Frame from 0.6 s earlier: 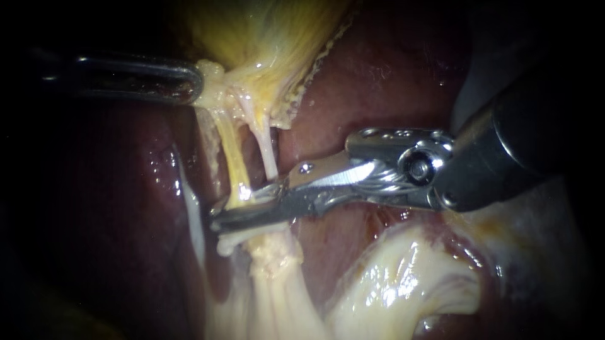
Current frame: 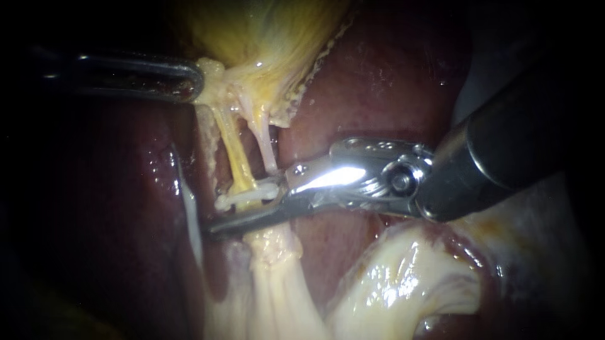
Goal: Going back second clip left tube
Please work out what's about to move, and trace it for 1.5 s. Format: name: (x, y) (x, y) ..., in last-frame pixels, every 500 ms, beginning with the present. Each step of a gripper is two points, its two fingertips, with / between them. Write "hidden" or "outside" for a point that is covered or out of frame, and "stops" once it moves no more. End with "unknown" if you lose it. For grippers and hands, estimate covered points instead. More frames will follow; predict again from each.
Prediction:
right gripper: (225, 187)/(208, 229) (248, 168)/(231, 227) (322, 162)/(314, 225) (366, 158)/(364, 225)

